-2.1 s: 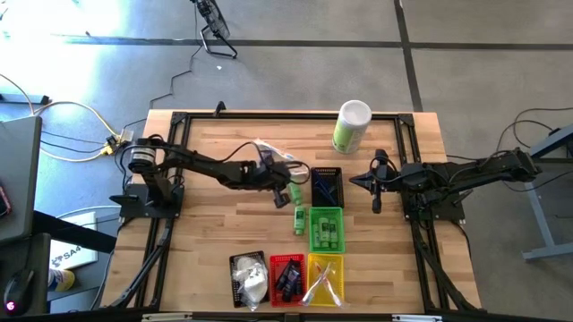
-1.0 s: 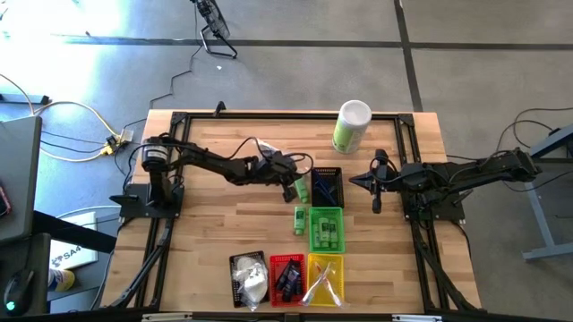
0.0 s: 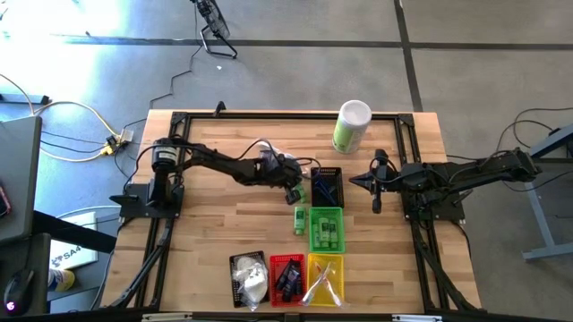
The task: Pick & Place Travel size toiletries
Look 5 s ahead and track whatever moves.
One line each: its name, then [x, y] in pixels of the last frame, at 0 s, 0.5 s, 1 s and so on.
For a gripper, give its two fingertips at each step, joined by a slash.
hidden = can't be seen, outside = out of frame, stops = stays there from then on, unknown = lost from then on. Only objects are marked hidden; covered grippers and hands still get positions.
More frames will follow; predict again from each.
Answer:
small green bottle: [300, 191] [289, 193] [281, 194] [282, 193] [282, 193] [282, 193] [282, 193] [282, 193] [280, 191] hidden [285, 190]
robot's left gripper: [297, 182]/[297, 182] [280, 183]/[280, 183] [273, 184]/[273, 184] [271, 178]/[271, 178] [274, 175]/[274, 175] [275, 174]/[280, 179] [271, 177]/[284, 186] [270, 181]/[285, 189] [273, 187]/[288, 194] [268, 186]/[281, 197] [273, 184]/[278, 200]

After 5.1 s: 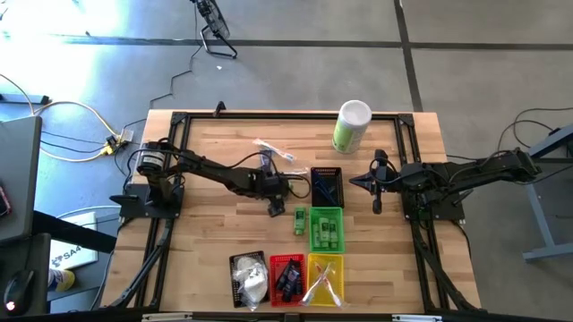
small green bottle: [285, 190] [283, 190] [283, 190] [283, 190] [283, 190] [281, 191] [286, 177] [290, 164] [294, 163] [298, 170] [301, 175]
robot's left gripper: [273, 184]/[279, 200] [271, 188]/[281, 202] [272, 189]/[280, 202] [273, 190]/[279, 200] [274, 192]/[278, 199] [274, 192]/[278, 200] [280, 171]/[284, 181] [288, 150]/[292, 160] [292, 158]/[295, 169] [298, 166]/[300, 177] [301, 171]/[302, 182]
robot's right gripper: [350, 181]/[350, 180] [350, 181]/[350, 180] [350, 181]/[350, 180] [350, 180]/[350, 180] [350, 180]/[350, 180] [350, 180]/[350, 180] [349, 181]/[349, 180] [341, 178]/[341, 177] [323, 178]/[323, 178] [315, 187]/[317, 176] [307, 189]/[310, 170]

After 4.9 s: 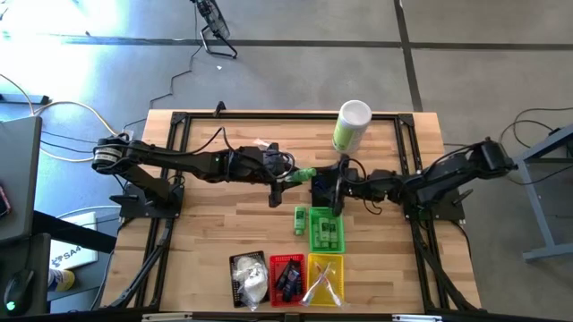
small green bottle: [301, 175] [301, 176] [300, 178] [299, 179] [299, 180] [299, 180] [298, 181] [312, 203] [319, 210] [325, 216] [323, 217]
robot's left gripper: [301, 171]/[302, 182] [300, 171]/[301, 183] [299, 173]/[300, 184] [299, 173]/[300, 184] [299, 173]/[300, 184] [299, 173]/[300, 184] [297, 170]/[298, 185] [290, 165]/[292, 180] stops
robot's right gripper: [309, 189]/[313, 170] [295, 189]/[298, 169] [295, 190]/[296, 172] [295, 189]/[296, 173] [295, 185]/[296, 174] [295, 184]/[296, 174] [296, 184]/[297, 175] [308, 205]/[308, 197] [318, 219]/[318, 212] [319, 221]/[321, 210] [320, 224]/[320, 211]

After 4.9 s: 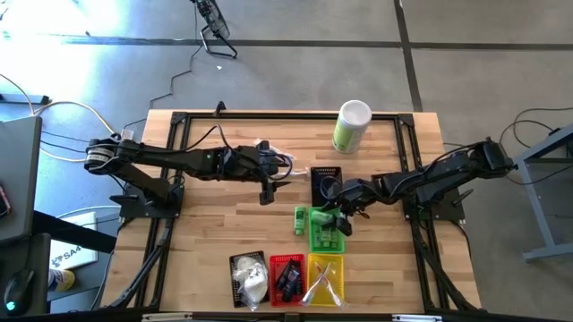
robot's left gripper: [289, 166]/[290, 181] [288, 166]/[290, 181] [288, 166]/[290, 182] [288, 166]/[290, 181] [275, 157]/[278, 164] [270, 153]/[273, 158] [270, 153]/[273, 158] [267, 152]/[273, 159] [265, 151]/[275, 159] [260, 153]/[271, 159] [261, 161]/[272, 166]
robot's right gripper: [321, 225]/[321, 212] [318, 219]/[318, 209] [309, 208]/[308, 201] [305, 195]/[305, 190] stops

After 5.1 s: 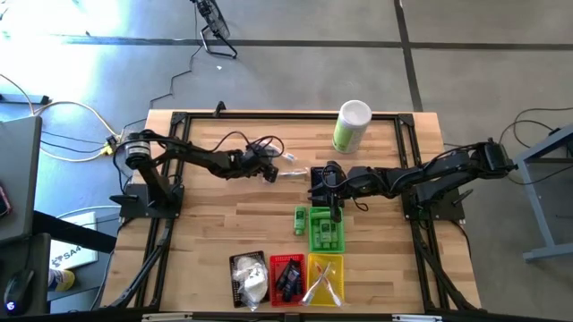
dark navy toiletry tube: [266, 162] [266, 161] [267, 160] [267, 160] [265, 159] [263, 156] [270, 155] [275, 168] [276, 171] [280, 172] [282, 173]
robot's left gripper: [261, 161]/[272, 166] [257, 161]/[267, 169] [256, 161]/[265, 168] [258, 163]/[264, 167] [258, 164]/[264, 168] [258, 156]/[264, 162] [262, 151]/[266, 158] [269, 165]/[271, 175] [269, 167]/[271, 177] [276, 171]/[278, 180] [277, 168]/[279, 178]
robot's right gripper: [308, 198]/[308, 192] [308, 197]/[308, 192] [308, 197]/[308, 192] [308, 197]/[308, 192] [308, 197]/[308, 192] [308, 198]/[308, 192] [304, 192]/[304, 186] [305, 172]/[306, 169] [300, 173]/[304, 167] [291, 170]/[294, 165] [290, 172]/[292, 169]

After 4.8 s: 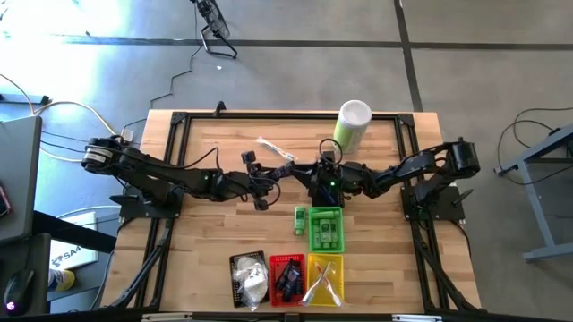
dark navy toiletry tube: [282, 173] [283, 173] [283, 173] [283, 173] [283, 173] [283, 175] [285, 179] [289, 192] [291, 220] [298, 240] [295, 260]
robot's left gripper: [277, 168]/[279, 178] [277, 170]/[280, 179] [277, 170]/[280, 179] [278, 170]/[280, 180] [277, 166]/[280, 178] [274, 164]/[277, 179] [270, 161]/[274, 175] [265, 178]/[269, 192] [258, 172]/[264, 185] [258, 172]/[264, 185] [256, 165]/[263, 178]
robot's right gripper: [290, 170]/[293, 167] [291, 171]/[292, 169] [292, 170]/[292, 170] [292, 170]/[292, 170] [292, 170]/[292, 170] [292, 172]/[292, 172] [298, 192]/[298, 192] [301, 192]/[301, 192] [307, 226]/[307, 226] [314, 238]/[314, 238] [310, 254]/[310, 254]

